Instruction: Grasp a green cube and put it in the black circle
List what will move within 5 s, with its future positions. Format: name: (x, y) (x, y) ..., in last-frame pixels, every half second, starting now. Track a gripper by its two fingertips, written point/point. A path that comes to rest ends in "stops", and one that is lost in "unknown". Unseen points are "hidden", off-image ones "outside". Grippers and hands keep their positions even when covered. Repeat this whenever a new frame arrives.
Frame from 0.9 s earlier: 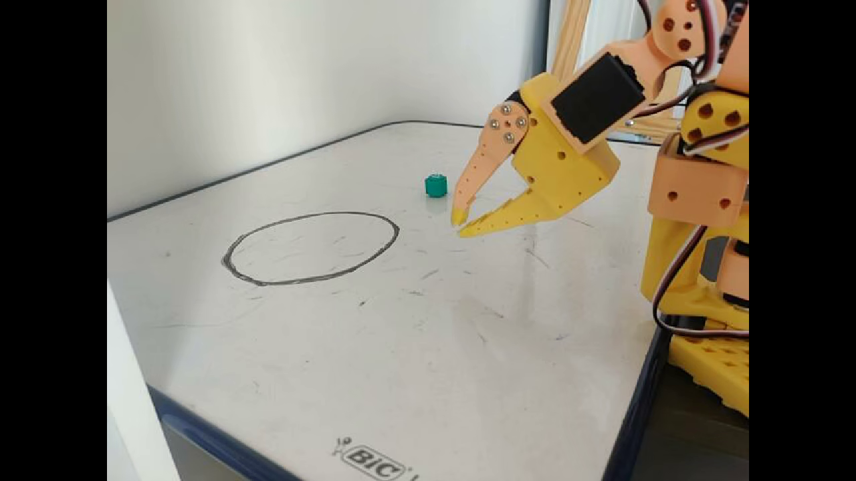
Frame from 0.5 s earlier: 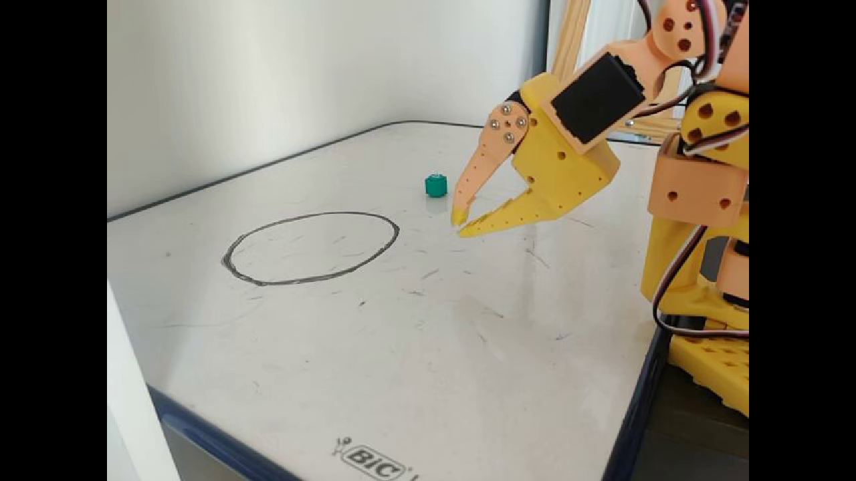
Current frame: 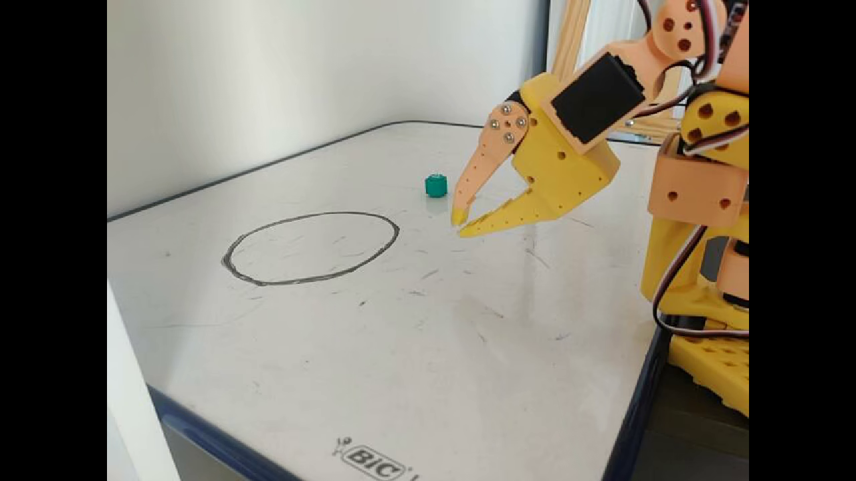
green cube: (436, 186) (436, 186) (436, 186) (436, 186) (436, 186) (436, 186) (436, 186) (436, 186) (385, 146) (333, 107) (331, 151)
gripper: (463, 228)/(462, 228) (472, 176)/(472, 175) (449, 93)/(438, 84) (442, 100)/(423, 91) (441, 148)/(419, 143) (450, 167)/(428, 164) (450, 176)/(429, 173) (446, 188)/(425, 185) (441, 180)/(431, 178) (375, 118)/(363, 115) (309, 178)/(297, 175)

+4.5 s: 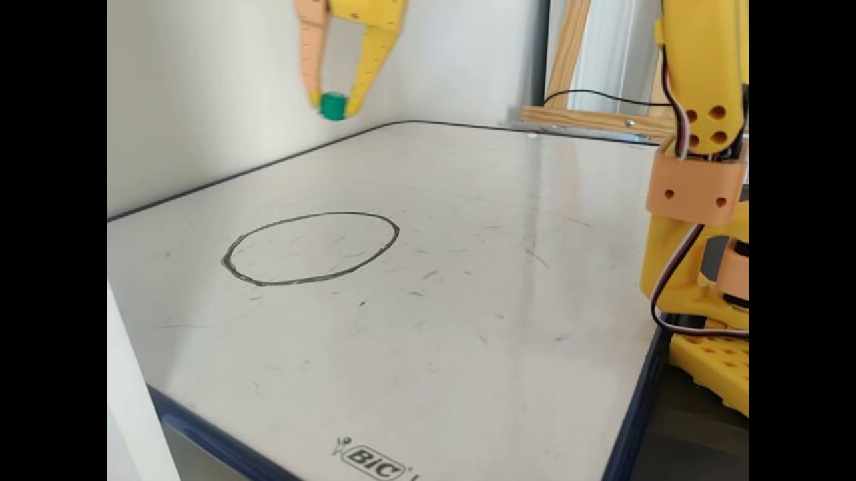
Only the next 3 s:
green cube: (333, 107) (331, 151) (330, 196) (325, 218) (319, 225) (316, 231) (316, 233)
gripper: (375, 118)/(363, 115) (309, 178)/(297, 175) (335, 206)/(323, 204) (336, 222)/(324, 221) (329, 231)/(316, 230) (328, 233)/(312, 232) (334, 215)/(310, 213)

